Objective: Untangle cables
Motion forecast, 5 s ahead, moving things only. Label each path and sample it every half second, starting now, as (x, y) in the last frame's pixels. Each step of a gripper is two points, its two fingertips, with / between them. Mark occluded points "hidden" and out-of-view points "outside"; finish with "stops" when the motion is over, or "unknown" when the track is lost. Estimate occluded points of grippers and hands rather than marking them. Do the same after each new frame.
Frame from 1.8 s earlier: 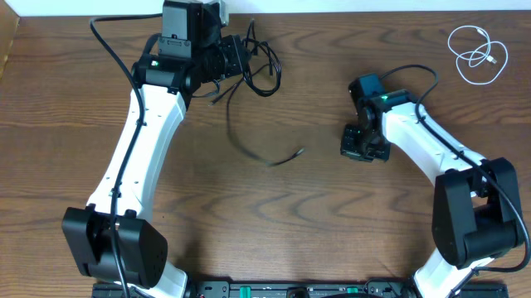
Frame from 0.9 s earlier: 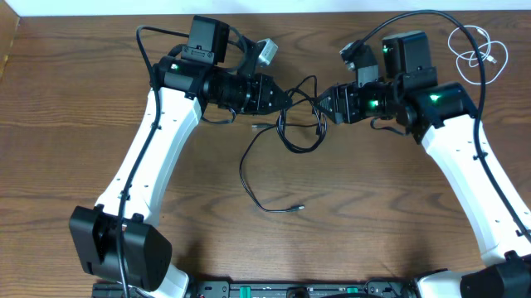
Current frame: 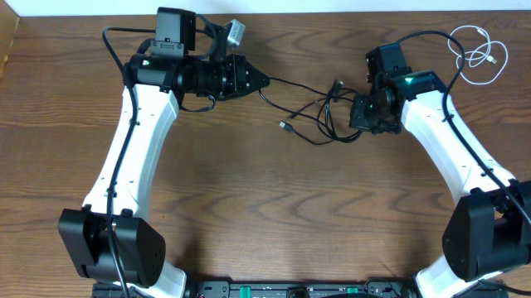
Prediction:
short black cable: (325, 112) (342, 142) (330, 142) (330, 144) (330, 145) (330, 136) (329, 129) (321, 131) (314, 132) (314, 137) (314, 137)
long black cable: (319, 116) (348, 127) (330, 126) (330, 127) (332, 129) (331, 125) (329, 123) (326, 134) (322, 145) stops
robot's left gripper: (266, 80)/(267, 80) (193, 64)/(194, 64) (258, 108)/(270, 108) (280, 125)/(300, 138) (304, 133)/(318, 149) (310, 144)/(311, 146) (271, 77)/(272, 78) (190, 51)/(191, 51) (213, 74)/(214, 74) (280, 115)/(288, 116) (300, 139)/(313, 138)
robot's right gripper: (362, 123)/(362, 123) (386, 135)/(386, 135) (364, 127)/(364, 127) (363, 129)/(363, 129) (364, 131)/(364, 131) (364, 131)/(364, 131) (367, 130)/(367, 130) (369, 155)/(369, 155) (355, 153)/(359, 154) (354, 127)/(372, 132) (356, 129)/(374, 134)

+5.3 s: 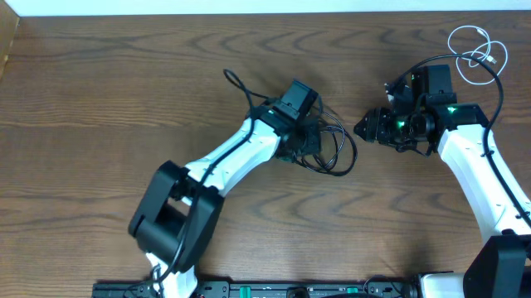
short black cable: (314, 137) (312, 139) (310, 141) (306, 139) (329, 125) (355, 106) (357, 106) (304, 152) (313, 139) (318, 127) (311, 136)
long black cable: (320, 148) (315, 152) (316, 156) (312, 153) (312, 150) (311, 148) (301, 163) (279, 166) (283, 145) (286, 118) (261, 100)
robot's left gripper: (304, 148)/(320, 145) (314, 138)/(315, 138) (311, 141)/(313, 141) (306, 137)/(308, 136) (298, 137)/(299, 136) (290, 144)/(292, 144) (303, 155)/(304, 156) (296, 125)/(297, 126) (295, 105)/(297, 105) (281, 83)/(283, 83) (205, 60)/(206, 60)
robot's right gripper: (356, 129)/(375, 134) (340, 129)/(358, 132) (332, 125)/(348, 128) (320, 123)/(333, 125) (333, 125)/(333, 125) (413, 100)/(413, 100) (421, 91)/(421, 91) (368, 90)/(394, 105) (307, 127)/(325, 126) (314, 143)/(324, 145) (364, 149)/(370, 152)

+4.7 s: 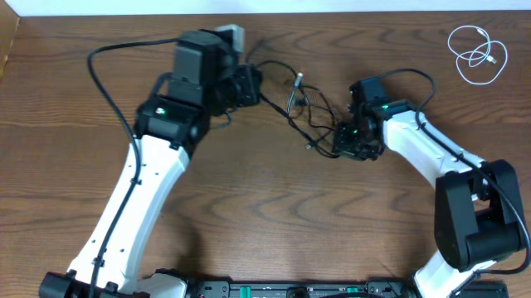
short black cable: (317, 123) (305, 147) (265, 140) (268, 132) (295, 126) (322, 121) (348, 127) (347, 123) (347, 123) (348, 133) (349, 127)
long black cable: (286, 101) (239, 100) (225, 98) (225, 99) (229, 101) (232, 103) (232, 105) (198, 85) (173, 81) (173, 116) (184, 130)
robot's left gripper: (257, 74)/(258, 73) (193, 65)/(194, 64) (193, 61)/(195, 60) (232, 65)/(233, 64) (233, 65)/(234, 64) (178, 73)/(179, 72) (163, 65)/(165, 65) (87, 36)/(89, 35) (79, 54)/(81, 53) (85, 102)/(86, 101) (91, 90)/(92, 89)
robot's right gripper: (336, 150)/(344, 153) (380, 150)/(383, 151) (363, 136)/(376, 140) (272, 117)/(288, 105) (277, 127)/(277, 127) (376, 137)/(376, 137) (408, 139)/(408, 139) (421, 143)/(421, 143) (427, 144)/(427, 144) (429, 146)/(429, 146) (416, 133)/(416, 133)

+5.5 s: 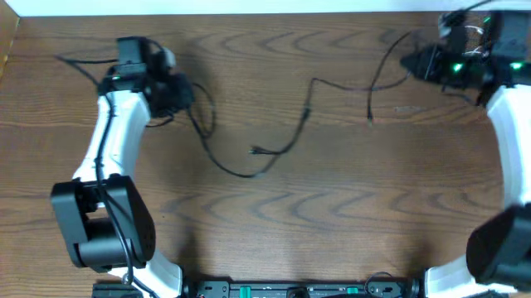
short black cable: (339, 101) (365, 118) (350, 126) (349, 127) (348, 129) (344, 135) (334, 130) (330, 127) (321, 121) (319, 121) (334, 117)
long black cable: (237, 137) (285, 154) (285, 154) (285, 155) (284, 156) (287, 158) (282, 156) (278, 154) stops
robot's left gripper: (189, 97)/(191, 96) (236, 121)/(238, 121) (236, 122)/(238, 122) (236, 122)/(238, 122) (232, 124)/(243, 123) (236, 126)/(258, 126) (246, 127)/(269, 132) (272, 153)/(292, 162) (276, 146)/(296, 155) (247, 131)/(269, 135) (247, 131)/(269, 135)
robot's right gripper: (403, 58)/(403, 58) (398, 65)/(398, 65) (379, 92)/(409, 102) (352, 146)/(366, 150) (356, 155)/(361, 157) (357, 158)/(357, 158) (345, 152)/(345, 152) (353, 127)/(353, 127) (343, 87)/(343, 87) (341, 89)/(360, 94) (319, 110)/(319, 110)

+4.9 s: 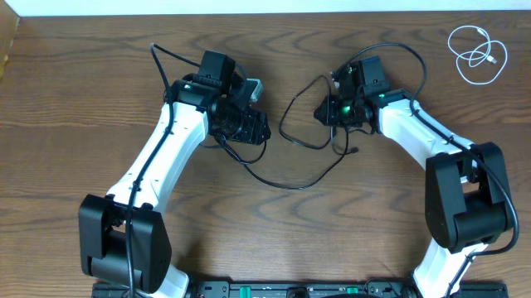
short black cable: (319, 123) (394, 97) (473, 89) (525, 99) (525, 105) stops
long black cable: (275, 152) (275, 152) (275, 152) (275, 152) (275, 152) (275, 152) (275, 152) (275, 152) (275, 152) (279, 152) (314, 147)
robot's left gripper: (247, 131)/(269, 135) (247, 131)/(269, 135) (247, 131)/(269, 135) (247, 131)/(269, 135) (247, 131)/(269, 135) (248, 124)/(270, 129) (205, 113)/(229, 110) (152, 117)/(175, 105) (147, 118)/(172, 105) stops
robot's right gripper: (317, 113)/(320, 114) (355, 64)/(355, 64) (522, 58)/(522, 58) outside outside outside (469, 32)/(492, 54) (284, 101)/(310, 99) (221, 150)/(242, 134) (230, 146)/(234, 142) (264, 125)/(264, 125)

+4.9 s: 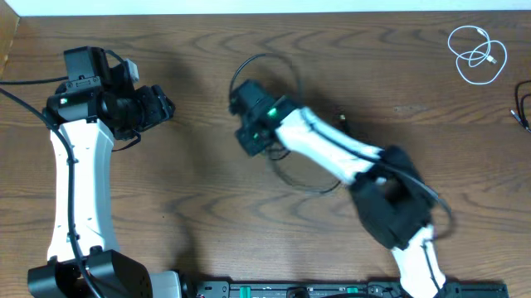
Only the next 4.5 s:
long black cable: (295, 152) (387, 127) hidden (516, 177) (506, 170) (499, 166) stops
robot's right gripper: (251, 139)/(251, 139) (378, 79)/(378, 79) outside outside (524, 121)/outside (487, 87)/(521, 109) (425, 74)/(474, 68) (420, 106)/(468, 101) (420, 107)/(468, 102) (436, 85)/(493, 74)

